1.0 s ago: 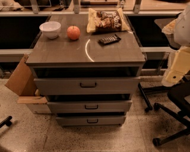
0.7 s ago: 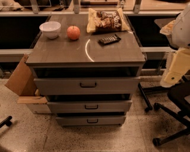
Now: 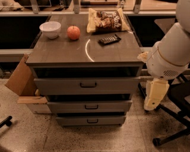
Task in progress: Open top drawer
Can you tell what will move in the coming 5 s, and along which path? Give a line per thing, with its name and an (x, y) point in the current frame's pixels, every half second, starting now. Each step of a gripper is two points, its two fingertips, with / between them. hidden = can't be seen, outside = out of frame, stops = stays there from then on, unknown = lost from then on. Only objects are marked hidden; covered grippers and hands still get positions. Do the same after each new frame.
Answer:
robot gripper: (138, 58)/(148, 109) (135, 62)/(145, 111) (128, 72)/(139, 114) (124, 76)/(135, 116) (123, 76)/(134, 115) (120, 75)/(132, 112) (117, 75)/(128, 111) (116, 75)/(124, 109) (115, 74)/(121, 106) (113, 72)/(120, 103) (113, 75)/(117, 100)

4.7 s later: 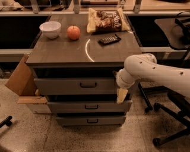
gray top drawer: (87, 82) (87, 83) (87, 85) (87, 87) (87, 88) (87, 87) (87, 87) (87, 87) (86, 88) (86, 89) (86, 93)
robot gripper: (113, 72)/(119, 103) (113, 76)/(117, 99) (113, 81)/(116, 98) (113, 87)/(116, 99) (113, 88)/(116, 99) (113, 88)/(116, 99) (113, 84)/(118, 104) (112, 82)/(119, 109) (112, 85)/(120, 112) (112, 88)/(119, 112) (113, 97)/(119, 113)

